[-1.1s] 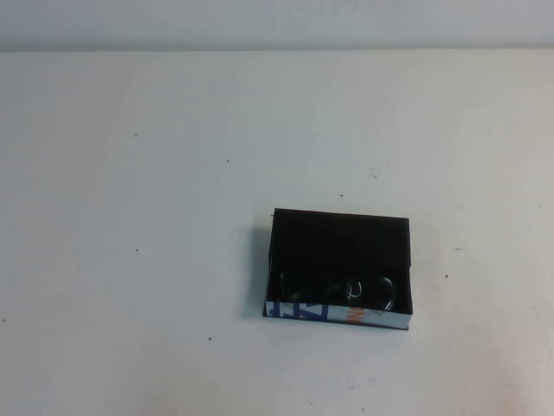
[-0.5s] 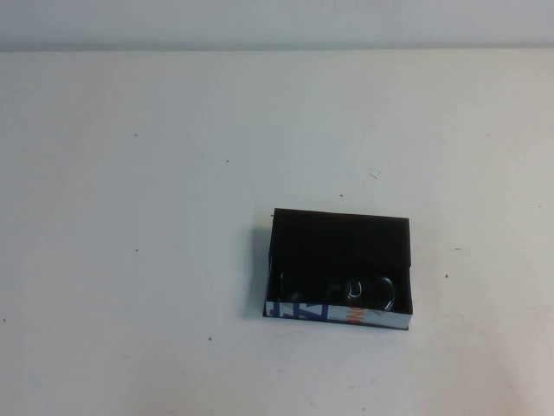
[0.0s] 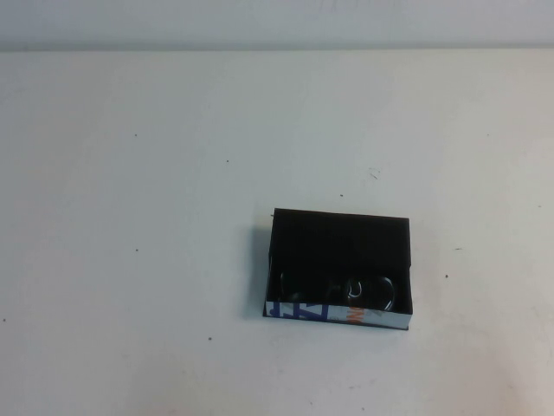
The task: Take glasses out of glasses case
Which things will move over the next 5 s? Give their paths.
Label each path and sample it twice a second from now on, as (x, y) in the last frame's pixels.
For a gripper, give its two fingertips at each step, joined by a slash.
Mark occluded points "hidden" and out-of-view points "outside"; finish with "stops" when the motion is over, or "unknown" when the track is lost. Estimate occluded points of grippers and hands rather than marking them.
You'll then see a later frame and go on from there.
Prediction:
black-framed glasses: (338, 292) (338, 292) (338, 292) (338, 292) (338, 292) (338, 293) (339, 299) (340, 301) (340, 302) (340, 302) (350, 251)
robot's right gripper: outside outside outside outside outside (514, 242)/(514, 242) (423, 295)/(423, 292) (342, 306)/(345, 271) (336, 310)/(339, 277) (334, 311)/(337, 283) (338, 277)/(339, 273)

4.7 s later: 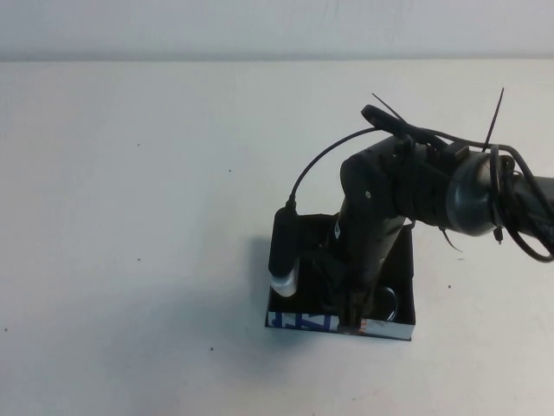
black-framed glasses: (340, 302) (357, 217) (407, 168) (546, 254) (515, 303) (500, 316) stops
robot's right gripper: (335, 313)/(337, 289) (318, 214)/(320, 209) (410, 176)/(416, 174) outside (511, 305)/(517, 306) (488, 319)/(512, 324) outside outside outside outside outside

